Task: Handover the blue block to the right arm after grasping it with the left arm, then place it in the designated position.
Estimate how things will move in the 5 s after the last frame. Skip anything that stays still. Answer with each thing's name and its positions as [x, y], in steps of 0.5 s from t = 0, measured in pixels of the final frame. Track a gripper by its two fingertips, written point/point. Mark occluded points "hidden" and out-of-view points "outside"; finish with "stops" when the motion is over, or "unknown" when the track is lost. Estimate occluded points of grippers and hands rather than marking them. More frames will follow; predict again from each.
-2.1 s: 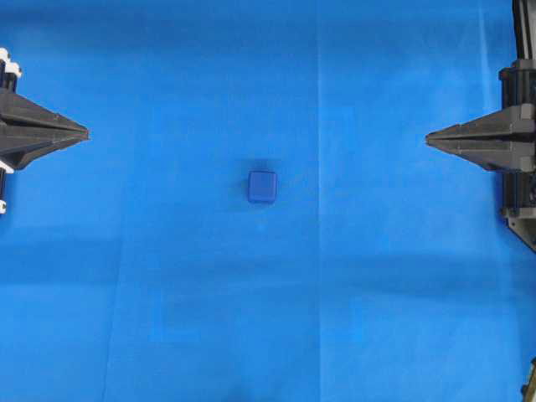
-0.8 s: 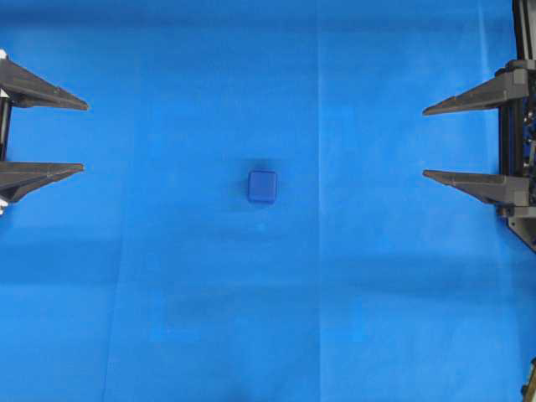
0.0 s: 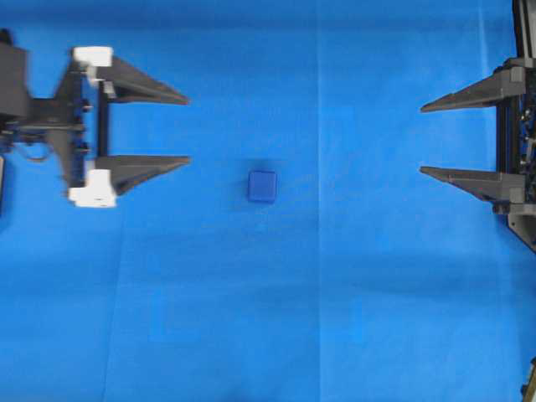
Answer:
left gripper: [188, 101]/[190, 160] [279, 106]/[282, 163] [281, 112]/[285, 165] [269, 128]/[272, 181] [261, 132]/[264, 189] [262, 136]/[264, 191] [262, 144]/[265, 196] [263, 152]/[265, 201] [264, 161]/[266, 207] [266, 170]/[268, 215] [266, 171]/[268, 216]

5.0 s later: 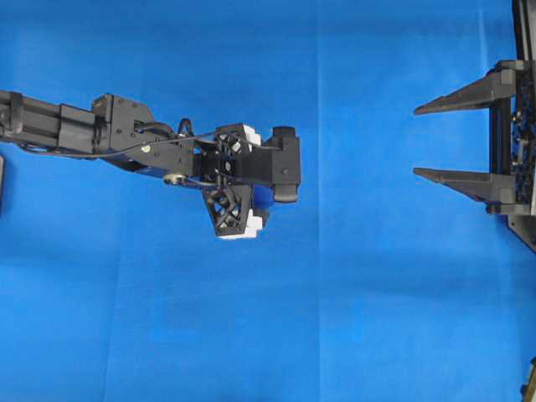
blue block: [262, 187] [260, 179] [260, 182] [256, 167] [253, 158] [252, 156] [250, 154] [249, 150] [246, 142] [237, 133] [234, 131]
left gripper: [266, 171]/[268, 216] [265, 164]/[267, 197] [265, 166]/[266, 199] [262, 150]/[264, 186] [260, 139]/[263, 178] [259, 137]/[262, 176] [258, 134]/[261, 175] [257, 130]/[261, 172] [254, 119]/[262, 167] [252, 114]/[256, 160] [252, 113]/[255, 158]

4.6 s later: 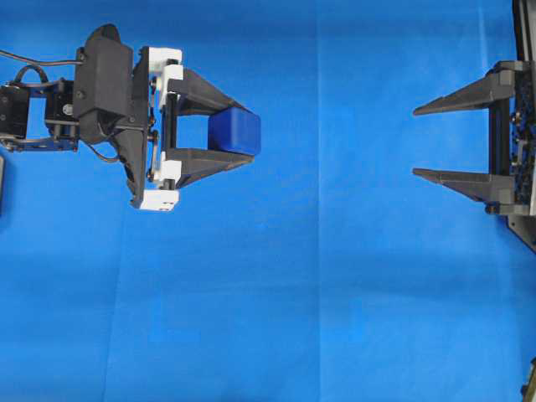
right gripper: [413, 112]/[413, 171] [416, 112]/[412, 167] [420, 113]/[410, 163] [421, 127]/[409, 156] [420, 128]/[409, 156] [420, 128]/[409, 156] [414, 129]/[403, 156] [364, 132]/[361, 159] [271, 132]/[281, 159] [210, 129]/[229, 155] [209, 130]/[227, 153]

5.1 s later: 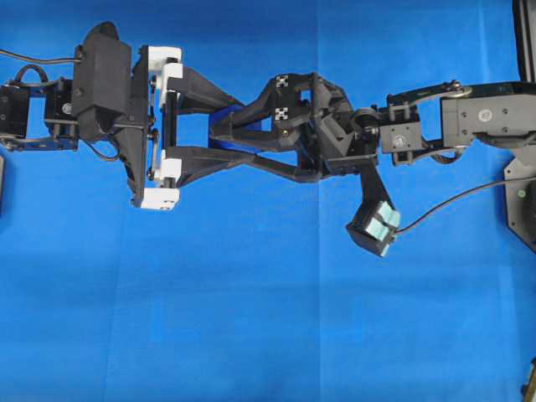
blue block: [234, 130] [233, 128] [233, 129] [233, 130] [249, 129] [304, 123] [320, 124] [328, 132] [332, 135] stops
left gripper: [252, 111]/[255, 157] [252, 109]/[255, 155] [251, 108]/[254, 163] [250, 107]/[254, 172] [248, 110]/[251, 174] [236, 116]/[236, 176] [232, 117]/[231, 177] stops
right gripper: [209, 131]/[227, 152] [208, 129]/[227, 150] [208, 129]/[227, 150] [208, 129]/[227, 151] [229, 128]/[247, 150] [287, 120]/[304, 146] [304, 122]/[321, 148] [308, 115]/[319, 158] [313, 113]/[316, 160] stops

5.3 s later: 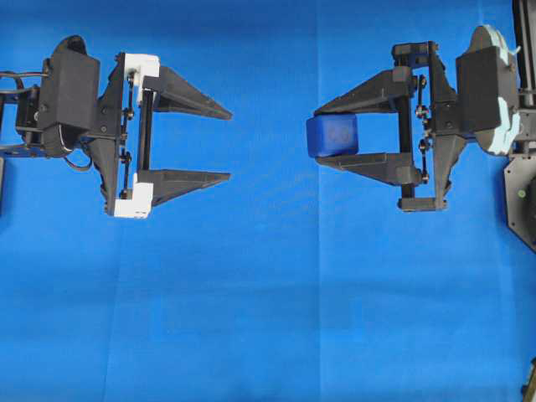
blue block: [332, 136] [332, 136] [333, 135] [344, 141] [353, 148] [347, 153] [340, 159] [305, 170] [269, 182] [257, 189] [256, 189]
right gripper: [314, 113]/[315, 160] [314, 113]/[315, 160] [315, 113]/[317, 159] [326, 120]/[326, 164] [336, 127]/[335, 168] [331, 133]/[330, 174] [325, 140]/[324, 179] [291, 153]/[290, 189] [258, 166]/[256, 199] [245, 173]/[242, 204] [245, 173]/[241, 204]

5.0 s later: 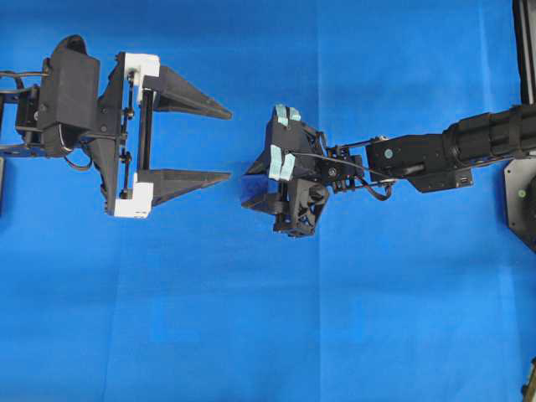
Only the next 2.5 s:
right gripper: [245, 173]/[241, 204] [252, 161]/[247, 199] [259, 148]/[254, 193] [288, 126]/[283, 176] [330, 104]/[324, 159] [348, 98]/[341, 154]

